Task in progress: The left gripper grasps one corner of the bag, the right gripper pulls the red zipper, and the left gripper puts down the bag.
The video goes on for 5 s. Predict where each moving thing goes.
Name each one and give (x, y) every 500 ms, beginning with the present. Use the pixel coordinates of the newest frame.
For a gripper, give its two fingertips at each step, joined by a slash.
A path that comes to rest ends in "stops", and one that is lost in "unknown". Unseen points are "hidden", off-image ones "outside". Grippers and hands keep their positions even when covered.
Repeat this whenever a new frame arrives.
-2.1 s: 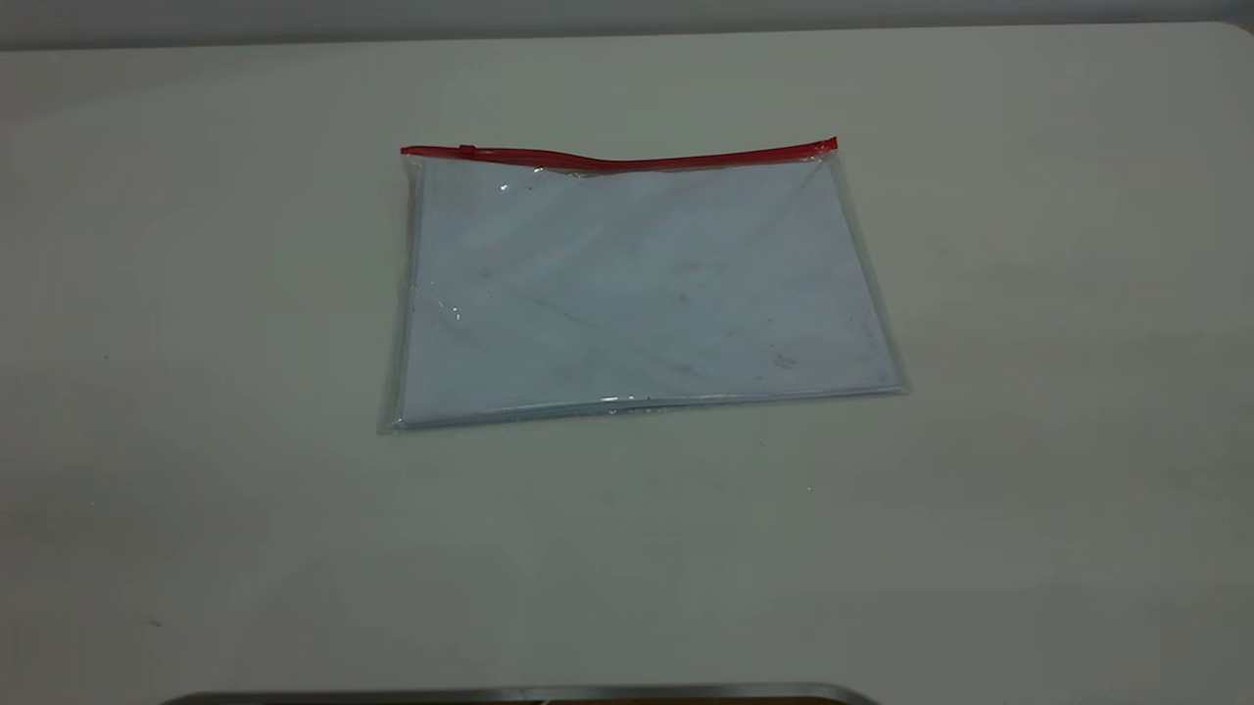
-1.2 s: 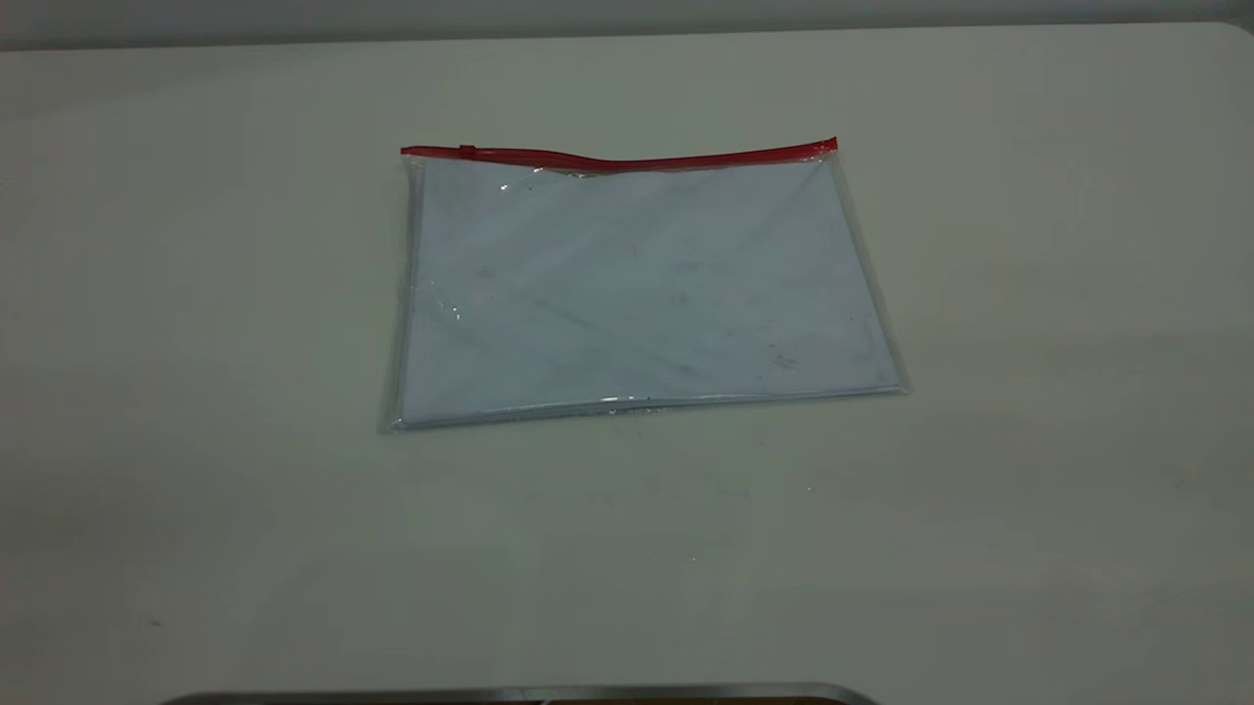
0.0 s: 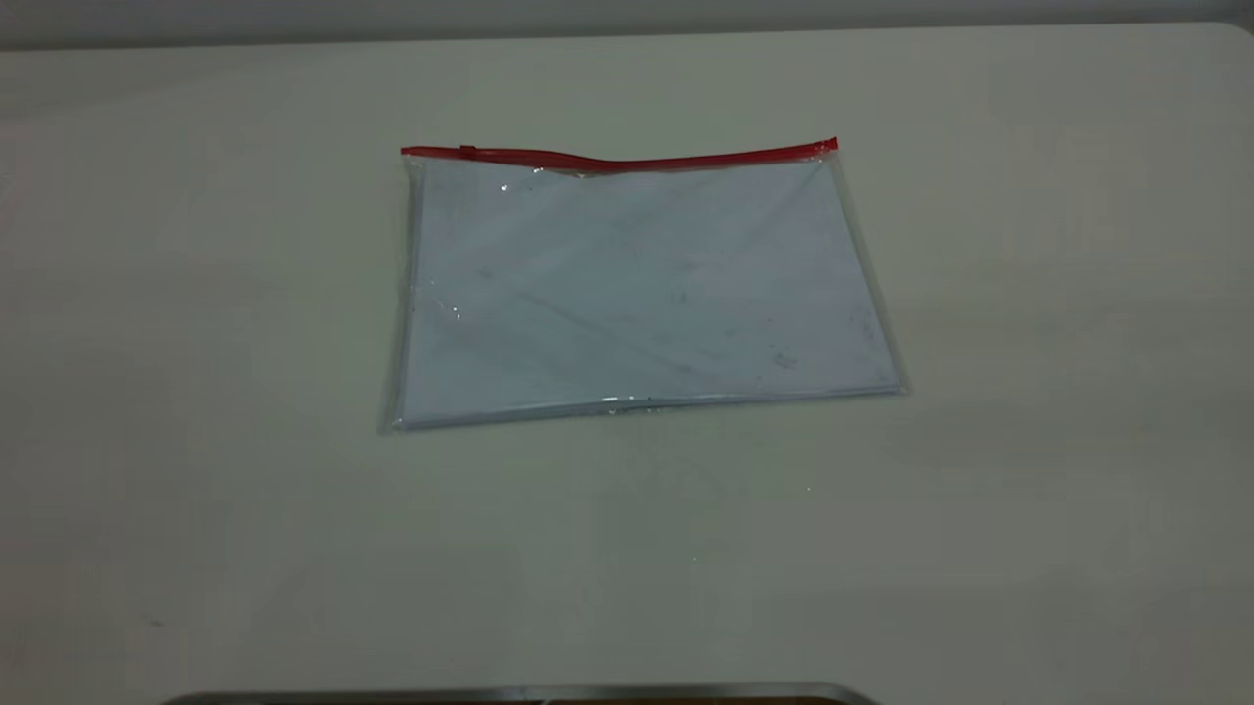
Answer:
clear plastic bag with red zipper: (643, 284) (643, 284) (643, 284) (643, 284) (643, 284) (643, 284) (643, 283) (645, 269) (656, 274) (672, 314) (688, 325)
robot's left gripper: outside outside (40, 7)/outside (228, 106)/(296, 87) (345, 196)/(405, 176) (396, 207)/(449, 188) (418, 225)/(466, 207) (477, 183)/(481, 183) (509, 137)/(508, 139) (561, 124)/(558, 129) (589, 122)/(586, 127)
robot's right gripper: outside outside outside outside outside outside outside outside outside (879, 52)/(942, 16) (700, 79)/(747, 48)

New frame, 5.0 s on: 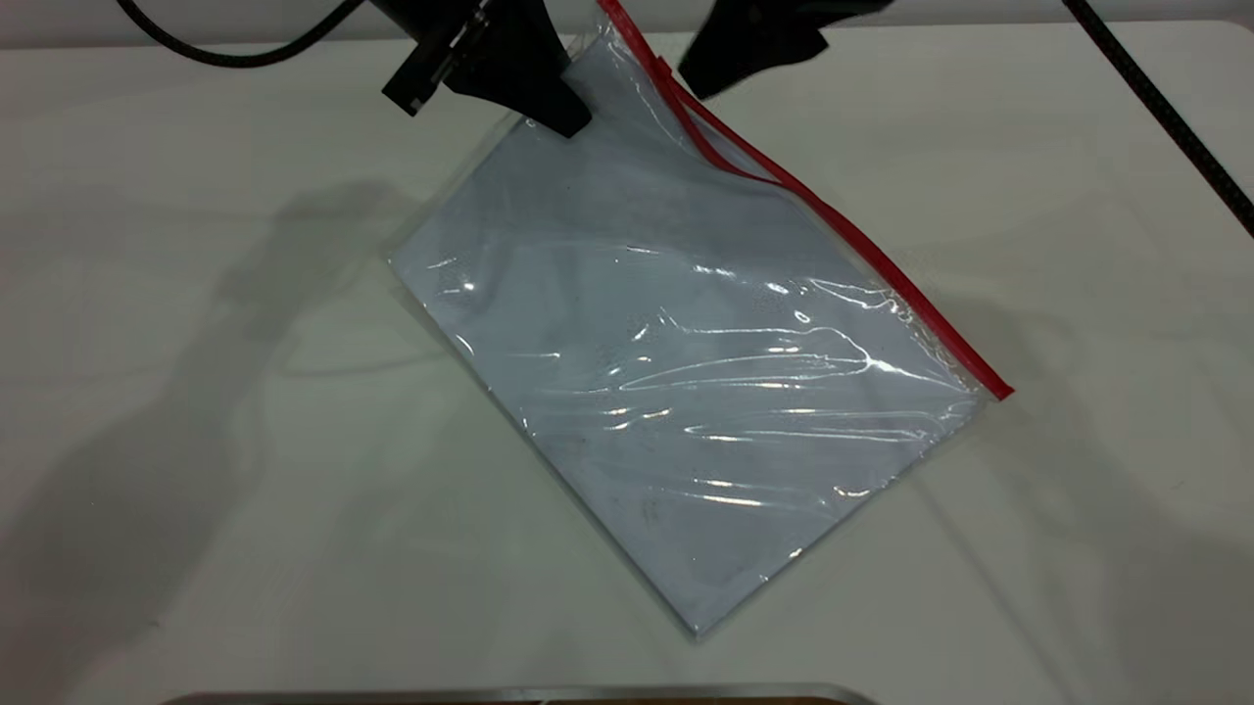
clear plastic bag with red zipper: (690, 325) (702, 323) (706, 323) (705, 322) (693, 318) (688, 317) (668, 312) (644, 322) (644, 323) (654, 317) (659, 312)
robot's left gripper: (590, 121)/(587, 126) (608, 102)/(605, 107) (609, 102)/(606, 106) (614, 95)/(613, 99) (623, 95)/(622, 98) (628, 92)/(627, 95) (616, 94)/(615, 97) (592, 97)/(592, 99) (583, 109)/(583, 109) (595, 94)/(595, 96) (608, 76)/(607, 79)
robot's right gripper: (693, 75)/(740, 44) (649, 64)/(690, 42) (655, 50)/(677, 40) (667, 46)/(670, 45) (709, 87)/(712, 85) (727, 98)/(732, 96) (733, 154)/(745, 148) (735, 138)/(765, 122) (704, 92)/(751, 70) (670, 70)/(715, 51) (682, 64)/(706, 54)

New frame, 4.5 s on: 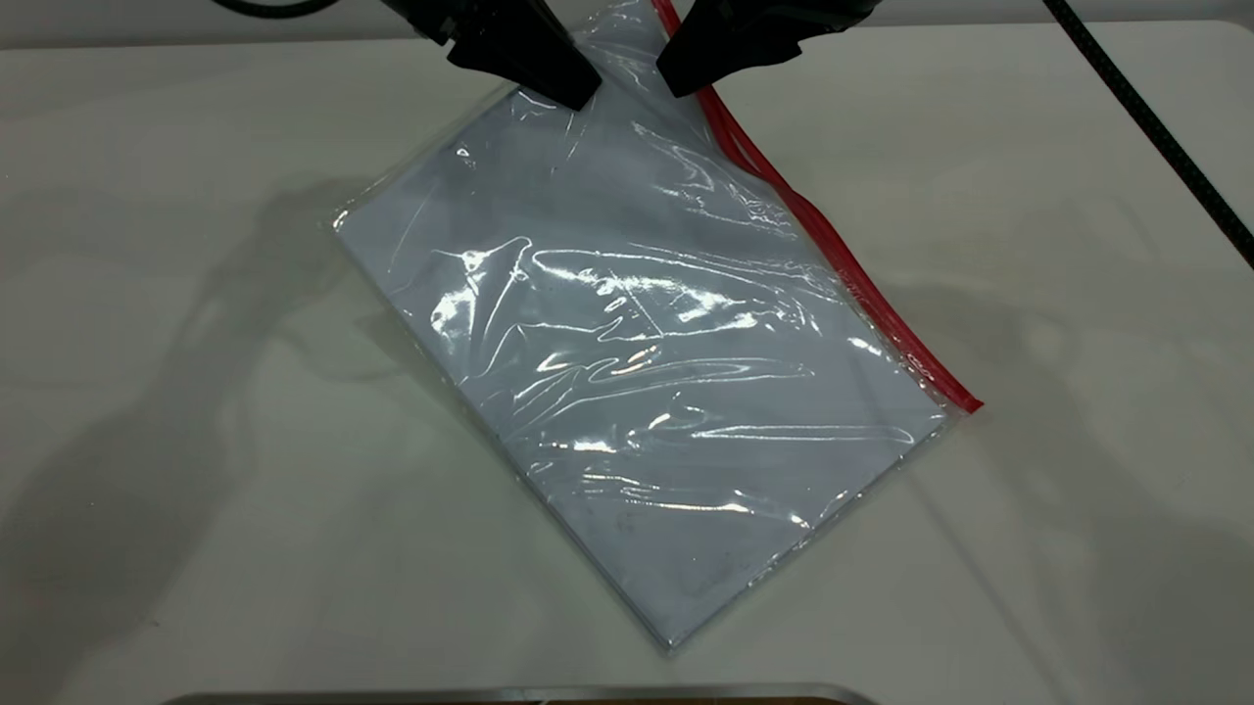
robot's left gripper: (596, 93)/(595, 95) (608, 76)/(607, 78) (609, 75)/(608, 77) (607, 77)/(606, 80) (607, 76)/(607, 79) (609, 74)/(608, 77) (608, 74)/(607, 77) (621, 69)/(620, 71) (616, 80)/(615, 83) stops
robot's right gripper: (670, 70)/(715, 51) (683, 64)/(705, 54) (708, 79)/(717, 73) (715, 114)/(724, 109) (701, 111)/(724, 98) (688, 78)/(707, 69) (696, 74)/(701, 72) (733, 71)/(735, 70) (730, 125)/(733, 124) (735, 136)/(739, 135) (740, 142)/(744, 141)

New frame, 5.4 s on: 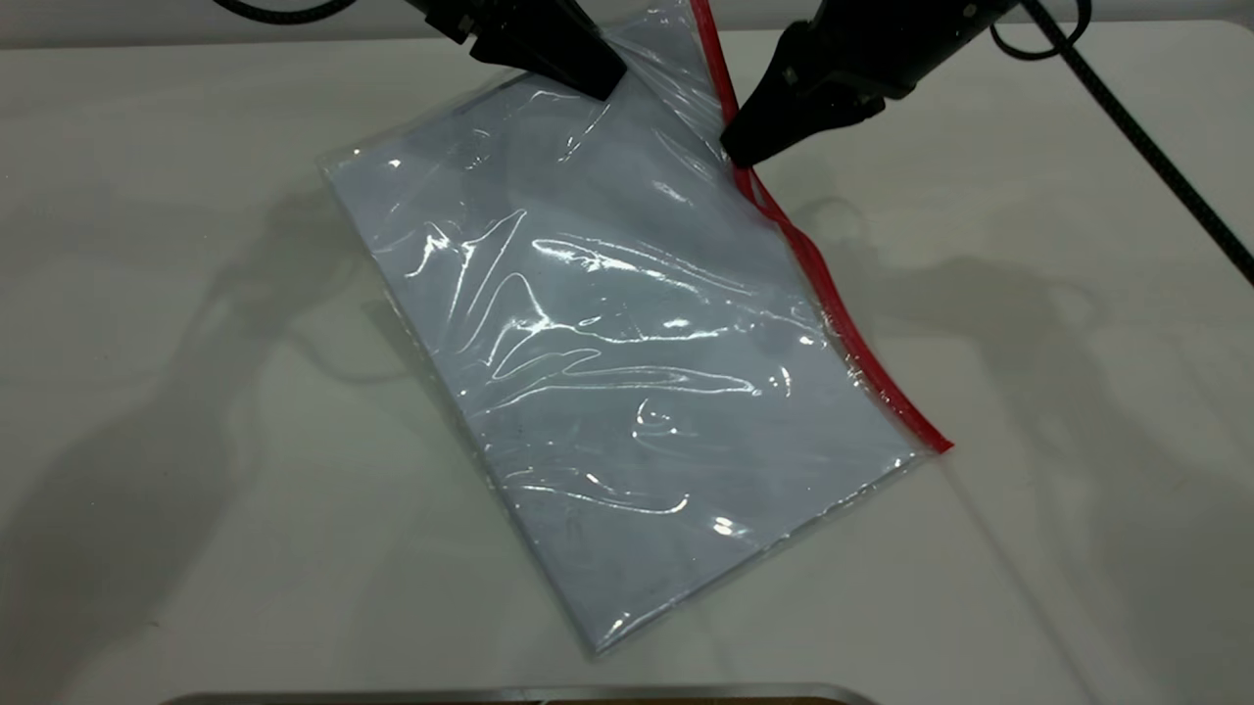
clear plastic bag with red zipper: (629, 313) (606, 303) (605, 286) (620, 276) (646, 273) (628, 268) (625, 280) (635, 343) stops
robot's left gripper: (619, 74)/(619, 77) (600, 63)/(600, 65) (578, 49)/(578, 51) (574, 43)/(573, 45) (574, 42)/(573, 44) (560, 47)/(560, 48) (561, 41)/(559, 49) outside outside outside outside
robot's right gripper: (748, 162)/(752, 160) (758, 194)/(763, 192) (786, 225)/(791, 223) (849, 279)/(855, 277) (942, 329)/(948, 328) (1002, 369)/(1009, 369) (974, 353)/(999, 351) (935, 153)/(975, 148) outside outside outside

